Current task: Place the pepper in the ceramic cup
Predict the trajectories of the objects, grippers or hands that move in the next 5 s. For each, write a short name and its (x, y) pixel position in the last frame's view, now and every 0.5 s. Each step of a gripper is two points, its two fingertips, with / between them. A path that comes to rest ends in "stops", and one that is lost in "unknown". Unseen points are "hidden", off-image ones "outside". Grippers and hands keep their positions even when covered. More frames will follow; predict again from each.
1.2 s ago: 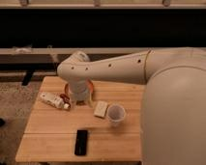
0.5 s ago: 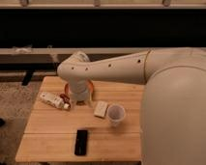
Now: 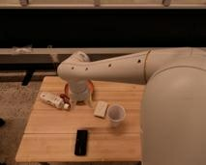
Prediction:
dark red pepper: (67, 100) (67, 100) (67, 100) (67, 100) (67, 100) (67, 100) (67, 100) (68, 100) (68, 100) (69, 100) (71, 101)
white plastic bottle: (53, 100) (53, 100) (53, 100) (53, 100) (53, 100) (53, 100) (53, 101) (51, 102) (47, 101) (45, 101) (45, 101)
robot's right gripper: (72, 110)/(92, 107) (72, 110)/(92, 107) (72, 110)/(91, 107) (65, 111)/(83, 106) (66, 111)/(83, 105) (66, 112)/(82, 105) (68, 110)/(82, 102) (69, 108)/(83, 100) (65, 107)/(78, 99) (64, 107)/(73, 100) (71, 105)/(72, 104)

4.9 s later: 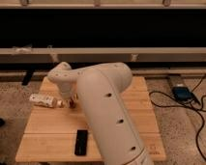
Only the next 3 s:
dark red pepper: (70, 101) (75, 101) (88, 102) (101, 104) (114, 105) (114, 110) (114, 115)
robot's right gripper: (70, 105)/(72, 104) (74, 104)/(75, 104) (82, 104)/(83, 103) (98, 105)/(99, 104) (110, 105)/(116, 105) (105, 111)/(125, 109) (105, 114)/(128, 112)

